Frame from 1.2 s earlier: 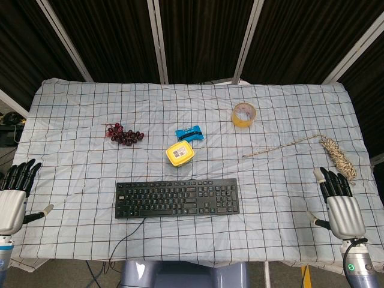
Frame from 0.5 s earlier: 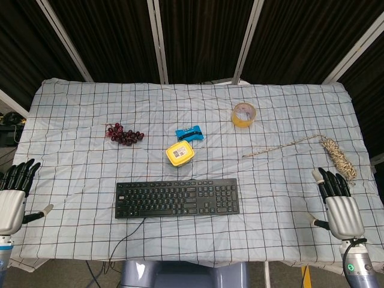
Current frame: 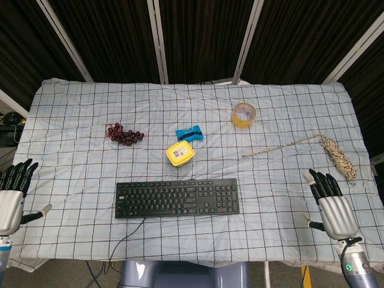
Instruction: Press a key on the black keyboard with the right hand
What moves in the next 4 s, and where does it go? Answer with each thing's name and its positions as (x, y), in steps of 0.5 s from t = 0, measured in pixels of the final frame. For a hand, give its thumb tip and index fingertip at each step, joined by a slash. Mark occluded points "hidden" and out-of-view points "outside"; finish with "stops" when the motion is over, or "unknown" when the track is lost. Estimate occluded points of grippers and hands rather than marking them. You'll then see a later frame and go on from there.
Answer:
left robot hand: (51, 205)/(37, 163) (49, 204)/(34, 161) (49, 203)/(33, 161) (49, 204)/(34, 161) (49, 203)/(33, 161) stops
right robot hand: (303, 217)/(304, 173) (267, 211)/(257, 176) (247, 218)/(230, 188) (239, 221)/(225, 194) (233, 225)/(220, 200) (224, 228)/(212, 204) (219, 229)/(209, 205) stops

